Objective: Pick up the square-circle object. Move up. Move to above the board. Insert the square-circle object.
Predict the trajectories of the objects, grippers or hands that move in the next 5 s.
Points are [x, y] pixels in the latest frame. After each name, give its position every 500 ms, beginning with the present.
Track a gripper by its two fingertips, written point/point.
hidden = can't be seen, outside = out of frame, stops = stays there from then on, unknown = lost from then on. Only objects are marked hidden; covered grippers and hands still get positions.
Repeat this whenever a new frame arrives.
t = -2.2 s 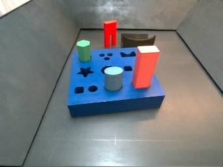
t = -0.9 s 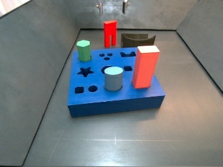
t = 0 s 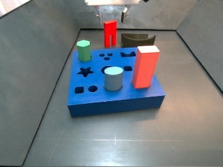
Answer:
red two-pronged square-circle peg: [110, 33] [110, 33] [110, 33] [110, 33] [111, 33] [112, 23] [114, 9] hidden hidden hidden hidden
gripper: [122, 23]/[103, 24] [121, 28]/[102, 29] [115, 32]/[107, 33] [115, 32]/[107, 33] [116, 32]/[108, 33] [117, 21]/[108, 22] [119, 8]/[110, 7] outside outside outside outside

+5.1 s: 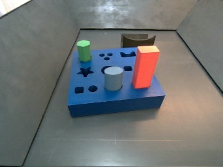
red two-pronged square-circle peg: hidden hidden [106, 0] [100, 19] [95, 39] [92, 46] [89, 47] [88, 47] [80, 55] [79, 64] [79, 69]
gripper: outside outside outside [107, 13]/[87, 12] [105, 40]/[87, 38] [105, 47]/[86, 46] [100, 48]/[82, 47] [100, 48]/[82, 47] [93, 54]/[75, 53] [89, 67]/[73, 66] [88, 69]/[71, 69]

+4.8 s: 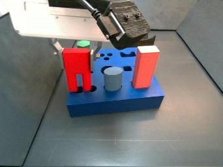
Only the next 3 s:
red two-pronged square-circle peg: [78, 69] [82, 70] [80, 71] [76, 74] [87, 71] [88, 74] [88, 75]
blue board with shaped holes: [113, 81] [113, 81] [110, 82] [105, 81] [112, 74] [114, 75] [116, 77]
green hexagonal peg: [84, 51] [84, 51] [83, 52] [74, 52] [80, 46] [83, 48] [88, 48]
gray-blue cylinder peg: [113, 79] [113, 79] [110, 79] [106, 78] [113, 71] [115, 72] [116, 74]
salmon rectangular block: [145, 67] [145, 67] [143, 67] [137, 65] [142, 58] [144, 59] [146, 63]
gripper: [88, 69]/[72, 68] [92, 69]/[76, 69] [91, 71]/[75, 70] [85, 76]/[68, 77] [96, 71]/[81, 72] [98, 76]/[83, 75] [97, 77]/[83, 76]

